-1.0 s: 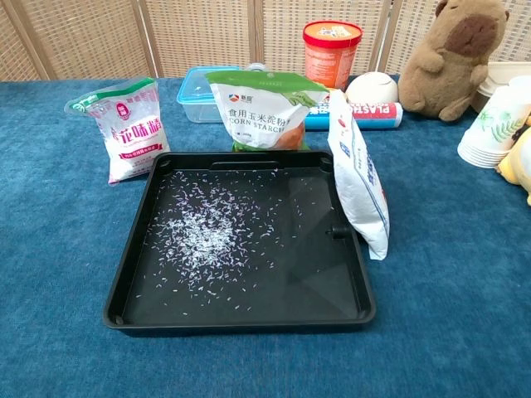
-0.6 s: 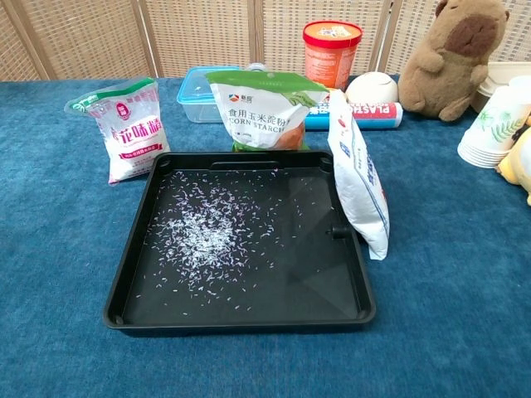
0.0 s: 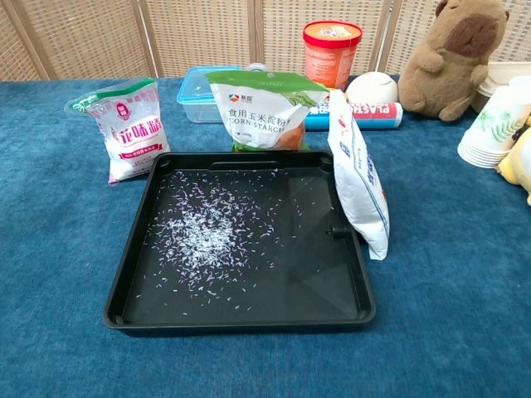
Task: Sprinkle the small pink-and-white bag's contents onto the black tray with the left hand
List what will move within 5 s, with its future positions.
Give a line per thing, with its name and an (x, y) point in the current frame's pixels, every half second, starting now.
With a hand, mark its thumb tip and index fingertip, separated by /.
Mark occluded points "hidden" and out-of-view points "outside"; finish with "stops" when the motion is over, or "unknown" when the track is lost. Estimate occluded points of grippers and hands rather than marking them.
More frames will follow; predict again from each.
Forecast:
small pink-and-white bag: (129, 130) (129, 130) (130, 130) (135, 131) (124, 131) (104, 122) (59, 132) (81, 141) (133, 148) (133, 146) (133, 137)
left five-fingered robot hand: outside (74, 157)/(68, 91) (125, 159)/(116, 102) (152, 156)/(139, 112) (142, 151)/(130, 114) (120, 143)/(109, 104) (71, 158)/(82, 127) (81, 138)/(105, 129) (134, 133)/(154, 121) (135, 132)/(155, 120) (134, 124)/(152, 112)

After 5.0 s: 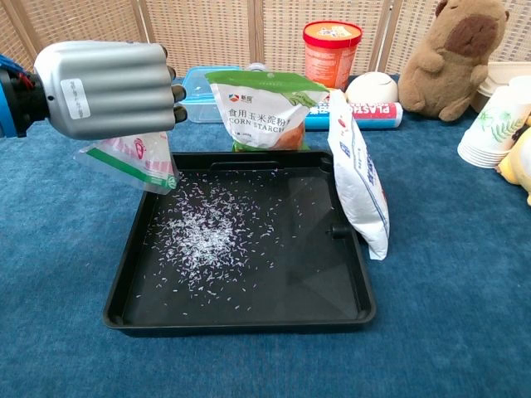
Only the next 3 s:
small pink-and-white bag: (133, 137) (127, 132) (88, 105) (85, 114) (112, 162) (118, 182) (119, 191)
left five-fingered robot hand: (134, 124)/(152, 112) (126, 124)/(146, 106) (97, 126)/(103, 96) (105, 133)/(90, 95) (135, 177)/(134, 119) (87, 190)/(100, 104) outside

